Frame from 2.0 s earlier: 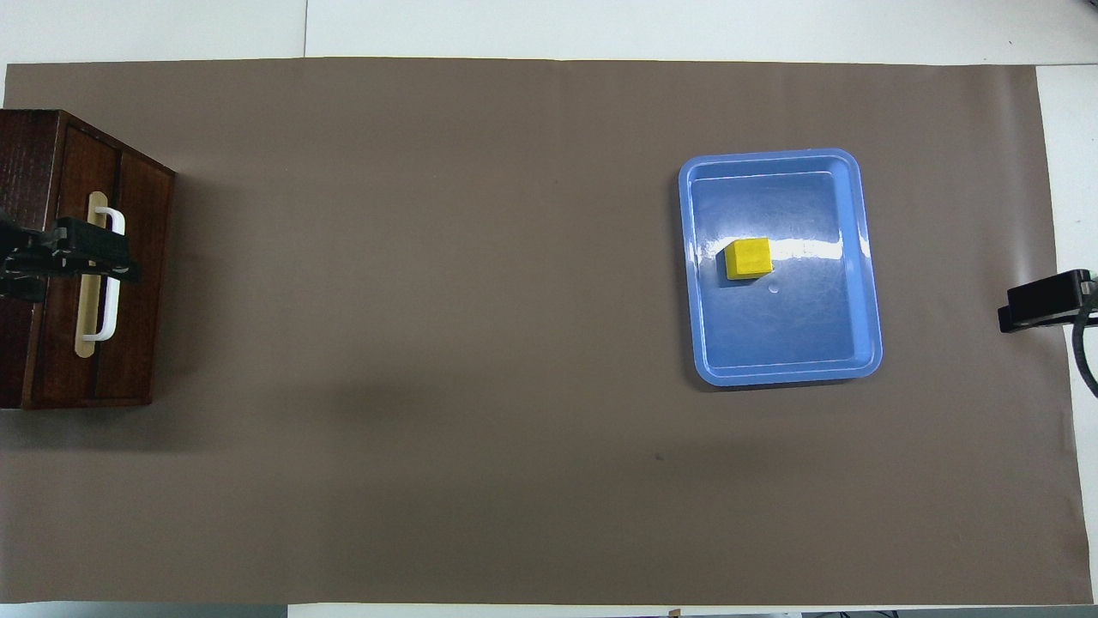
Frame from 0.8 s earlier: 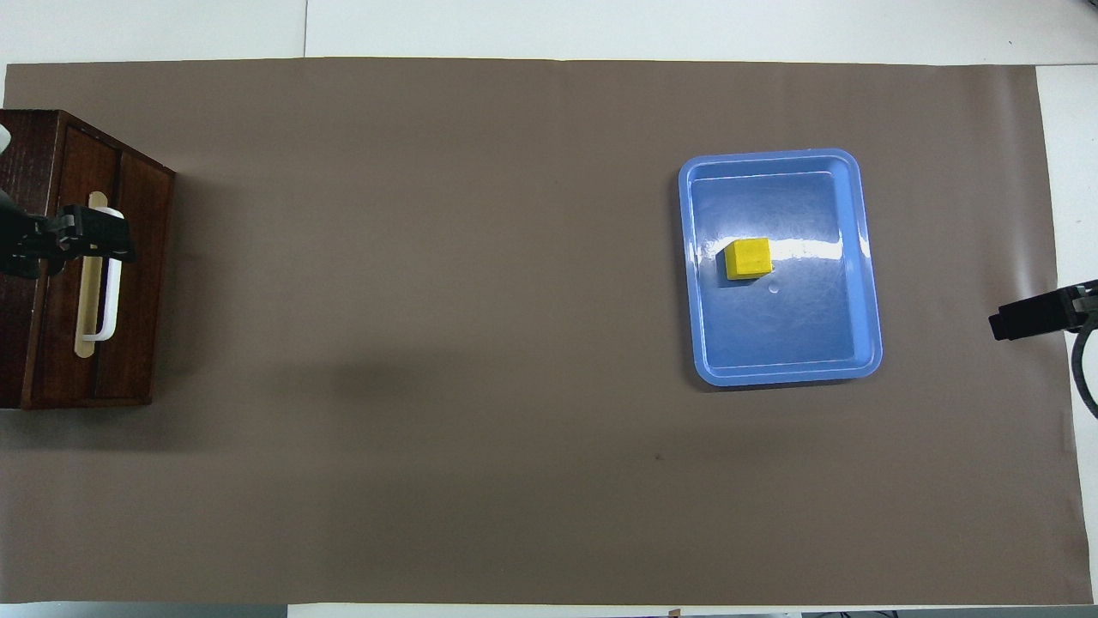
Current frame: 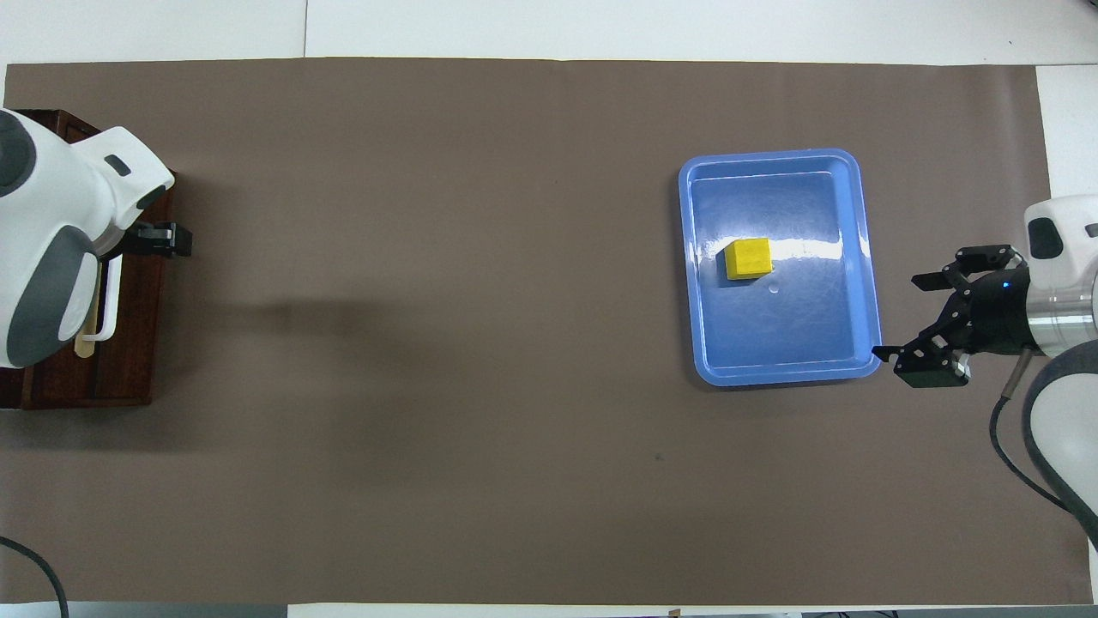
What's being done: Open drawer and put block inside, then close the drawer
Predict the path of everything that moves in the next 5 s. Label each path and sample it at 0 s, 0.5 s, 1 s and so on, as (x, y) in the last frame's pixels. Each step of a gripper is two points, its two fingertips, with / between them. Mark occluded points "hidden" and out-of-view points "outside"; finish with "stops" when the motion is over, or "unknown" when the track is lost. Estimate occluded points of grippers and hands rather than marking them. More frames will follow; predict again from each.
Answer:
yellow block: (748, 259) (748, 259) (748, 259) (748, 259) (748, 259) (748, 259) (748, 259) (748, 268) (747, 265) (711, 249) (611, 238)
wooden drawer with white handle: (27, 268) (27, 268) (27, 268) (47, 268) (91, 269) (124, 270) stops
robot's left gripper: (165, 247)/(77, 242) (166, 239)/(82, 231) (182, 250)/(103, 241) (196, 245)/(118, 240) (271, 243)/(198, 243) (302, 249)/(230, 251) (291, 237)/(215, 245) (287, 220)/(211, 248) (265, 199)/(219, 268) (256, 206)/(238, 286) (301, 203)/(299, 279)
robot's right gripper: (912, 285)/(877, 350) (845, 269)/(838, 337) (806, 251)/(807, 317) (778, 225)/(782, 288) (766, 234)/(773, 294) (764, 237)/(772, 297) (752, 239)/(760, 299) (750, 253)/(755, 288) (751, 249)/(755, 284) (728, 228)/(732, 266) (604, 211)/(603, 254)

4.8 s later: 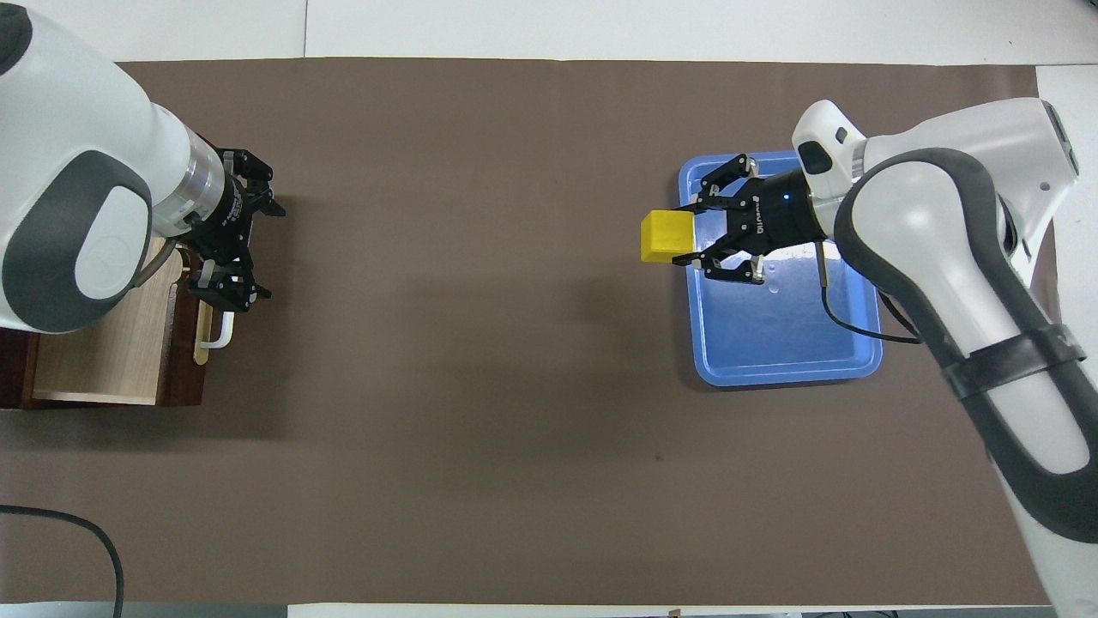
yellow block: (667, 237) (548, 239) (472, 258) (458, 269) (457, 275) (456, 278) (454, 279) (331, 259) (158, 248) (108, 268) (126, 282)
robot's left gripper: (273, 214)/(260, 290) (345, 214)/(349, 289) (393, 222)/(398, 298) (427, 231)/(429, 307) (441, 250)/(441, 320) (441, 253)/(442, 298) (441, 256)/(441, 300) (341, 232)/(340, 278) (127, 218)/(122, 267) (92, 244)/(86, 287) (124, 266)/(118, 307)
robot's right gripper: (671, 217)/(673, 258) (538, 217)/(534, 261) (477, 240)/(474, 284) (471, 248)/(469, 292) (468, 251)/(467, 296) (468, 254)/(467, 299) (473, 237)/(467, 309) (487, 229)/(479, 305) (576, 203)/(558, 275) (740, 204)/(708, 270) (889, 218)/(845, 276)

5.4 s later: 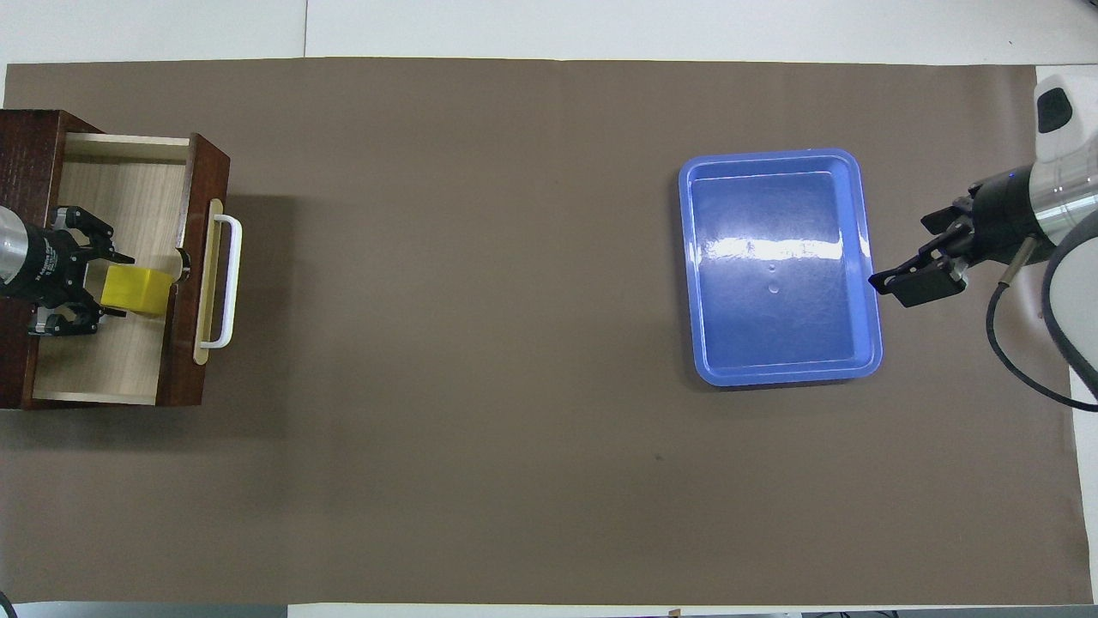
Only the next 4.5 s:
yellow block: (137, 290) (133, 290) (128, 287) (81, 285) hidden hidden hidden hidden hidden hidden
wooden drawer with white handle: (129, 270) (128, 269) (123, 268) (74, 266) (27, 268) stops
robot's left gripper: (110, 241)/(100, 306) (204, 210)/(195, 283) (204, 226)/(200, 295) (140, 223)/(133, 293) (77, 228)/(66, 299) (96, 228)/(61, 299) (98, 274)/(19, 325) (123, 298)/(32, 328) (135, 299)/(44, 314) (148, 301)/(56, 311)
robot's right gripper: (950, 243)/(893, 289) (1015, 297)/(933, 313) (1049, 321)/(955, 320) (1058, 318)/(966, 322) (1067, 319)/(974, 322) (1086, 308)/(989, 312) (1090, 298)/(992, 302) stops

